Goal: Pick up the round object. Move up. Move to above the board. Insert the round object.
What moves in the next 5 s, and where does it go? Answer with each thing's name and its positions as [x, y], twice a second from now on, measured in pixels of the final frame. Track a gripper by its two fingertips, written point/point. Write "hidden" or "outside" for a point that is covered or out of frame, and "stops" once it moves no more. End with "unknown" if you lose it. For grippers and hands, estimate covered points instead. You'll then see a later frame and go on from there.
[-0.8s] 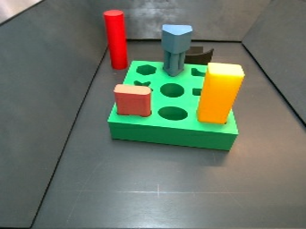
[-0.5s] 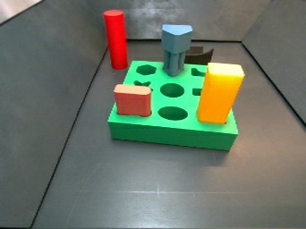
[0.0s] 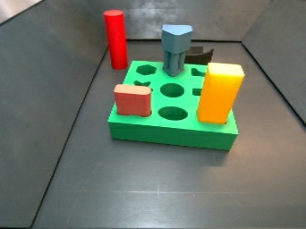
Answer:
red cylinder: [116, 40] [116, 40] [116, 40] [116, 40] [113, 40] [112, 40] [111, 34] [111, 21] [114, 6] [115, 0] [116, 0]
gripper: outside [131, 8]/[99, 9] [130, 19]/[99, 20] [129, 28]/[99, 29] [121, 32]/[108, 32] [120, 32]/[106, 32] [118, 30]/[105, 30] [117, 12]/[102, 13] outside outside outside

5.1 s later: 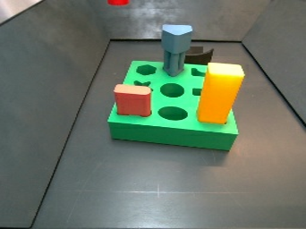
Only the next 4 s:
red cylinder: [116, 0] [128, 0] [141, 0] [155, 11] [168, 29] [178, 44] [178, 50] [173, 59] [168, 70]
green board with holes: [173, 102] [173, 102] [173, 102] [173, 102] [173, 102] [173, 102] [173, 102] [169, 102] [166, 102]
pink rounded block: [133, 101] [133, 101] [133, 101] [133, 101] [133, 101] [133, 101] [133, 101] [129, 101] [126, 101]
gripper: outside outside outside outside [193, 10]/[170, 9] [191, 36]/[171, 35] [191, 43]/[171, 43] [187, 47]/[167, 46] [179, 63]/[160, 63]

